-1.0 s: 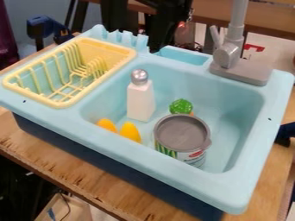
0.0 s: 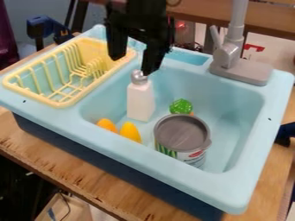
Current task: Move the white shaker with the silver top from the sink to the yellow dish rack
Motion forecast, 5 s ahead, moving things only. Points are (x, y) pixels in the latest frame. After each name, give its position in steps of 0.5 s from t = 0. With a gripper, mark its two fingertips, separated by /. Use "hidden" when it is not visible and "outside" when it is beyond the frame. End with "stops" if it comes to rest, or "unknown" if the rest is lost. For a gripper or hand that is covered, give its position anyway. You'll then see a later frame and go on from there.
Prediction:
white shaker with silver top: (141, 97) (141, 97) (138, 96) (127, 64) (108, 16) (78, 27) (65, 31) (70, 36) (75, 40) (79, 45) (79, 51)
black robot gripper: (115, 59)/(147, 74) (118, 75)/(149, 90) (124, 83)/(143, 91) (115, 50)/(133, 55) (96, 0)/(114, 1) (65, 8)/(84, 16) (51, 15)/(69, 23) (56, 20)/(74, 27) (61, 25)/(80, 31) (63, 28)/(84, 33) (56, 20)/(87, 27)

